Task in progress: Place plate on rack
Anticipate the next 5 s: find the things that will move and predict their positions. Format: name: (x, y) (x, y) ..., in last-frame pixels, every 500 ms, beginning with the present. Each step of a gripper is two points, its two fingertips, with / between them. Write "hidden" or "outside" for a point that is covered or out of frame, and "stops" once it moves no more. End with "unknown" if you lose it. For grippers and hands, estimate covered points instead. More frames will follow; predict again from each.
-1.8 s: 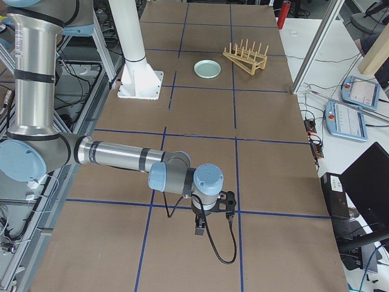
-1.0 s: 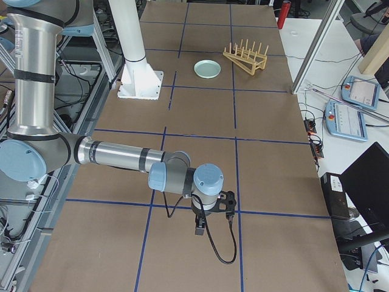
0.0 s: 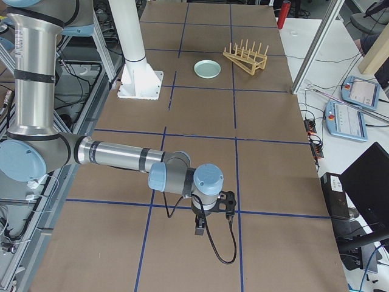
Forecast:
pale green plate: (207, 69) (207, 69) (207, 69) (207, 69) (207, 69) (207, 69) (208, 69) (209, 68) (215, 63) (228, 53) (246, 38)
robot's left gripper: (220, 2)/(219, 5) (220, 24)/(221, 28) (215, 52)/(217, 59) (211, 68)/(214, 76) (209, 74)/(211, 81) (209, 75)/(211, 81) (209, 76)/(210, 81) (210, 78)/(210, 79) (222, 65)/(222, 66) (240, 40)/(240, 40) (255, 20)/(255, 19)

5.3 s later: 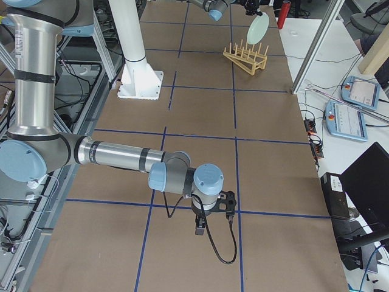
pale green plate: (258, 29) (259, 31) (261, 34) (261, 37) (260, 41) (258, 45) (258, 47) stops
robot's left gripper: (261, 19)/(261, 19) (262, 24)/(263, 24) (264, 27)/(264, 27) (262, 34)/(262, 33) (260, 38)/(260, 38) (258, 40)/(258, 40) (258, 40)/(261, 36) (254, 21)/(257, 18) (244, 10)/(244, 14) outside/(228, 0) outside

